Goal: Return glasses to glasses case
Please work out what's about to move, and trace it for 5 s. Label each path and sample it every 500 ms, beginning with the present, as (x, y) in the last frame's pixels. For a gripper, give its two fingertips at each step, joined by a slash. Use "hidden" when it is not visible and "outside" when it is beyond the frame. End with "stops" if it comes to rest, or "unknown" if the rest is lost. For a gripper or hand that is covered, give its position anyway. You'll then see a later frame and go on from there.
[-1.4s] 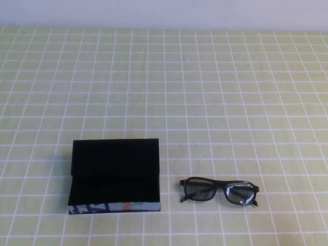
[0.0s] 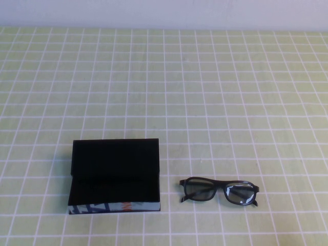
robot's right gripper: outside outside outside outside (306, 218)/(306, 218) (227, 181)/(227, 181) (228, 188)/(229, 180) (221, 189)/(219, 170) (217, 191)/(216, 174) (217, 194)/(215, 177) (218, 191)/(217, 186)

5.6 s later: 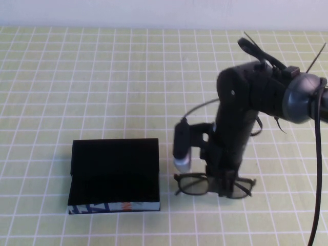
black-framed glasses: (215, 186) (141, 181) (122, 184) (118, 188) (118, 189) (117, 191) (117, 191) (118, 190) (118, 191) stops
robot's right gripper: (213, 190)/(213, 187) (136, 181)/(136, 177) (115, 185)/(115, 182) (117, 190)/(117, 187) (117, 191)/(117, 188) (117, 197)/(117, 193) (118, 197)/(118, 193) (117, 194)/(117, 191) (117, 194)/(117, 191) (116, 196)/(116, 193) (116, 199)/(116, 196)

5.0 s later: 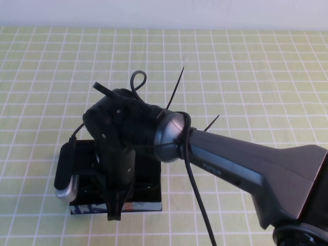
robot's left gripper: outside outside outside outside outside outside (31, 208)/(31, 208) (103, 225)/(103, 225) (124, 227)/(124, 227) (126, 223)/(126, 223) (126, 218)/(126, 218)
robot's right gripper: (116, 199)/(116, 196) (117, 201)/(118, 193) (113, 184)/(114, 170) (147, 124)/(147, 124) (150, 117)/(150, 117) (148, 113)/(148, 113) (147, 113)/(147, 113) (147, 112)/(147, 112) (146, 126)/(146, 126) (142, 106)/(142, 106) (146, 133)/(146, 133)

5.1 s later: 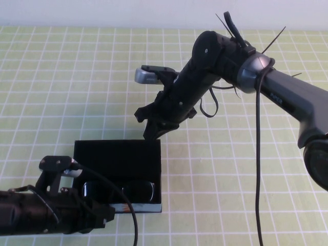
black glasses case: (117, 177) (117, 176) (116, 181) (115, 187) (115, 190) stops
robot's left gripper: (125, 218)/(125, 218) (124, 217)/(124, 217) (123, 216)/(123, 216) (118, 225)/(118, 225) (83, 210)/(83, 210) (55, 205)/(55, 205) outside outside outside stops
robot's right gripper: (148, 139)/(148, 139) (144, 140)/(144, 140) (135, 148)/(135, 148) (129, 171)/(129, 171) (139, 191)/(139, 191) (140, 195)/(140, 195) (139, 162)/(139, 162) (215, 177)/(215, 177) outside outside (318, 238)/(318, 238)

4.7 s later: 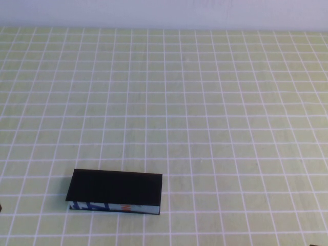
robot's left gripper: (0, 206)/(0, 206) (0, 206)/(0, 206) (1, 207)/(1, 207) (2, 207)/(2, 207) (2, 207)/(2, 207) (2, 207)/(2, 207) (1, 207)/(1, 207) outside (2, 228)/(2, 228) stops

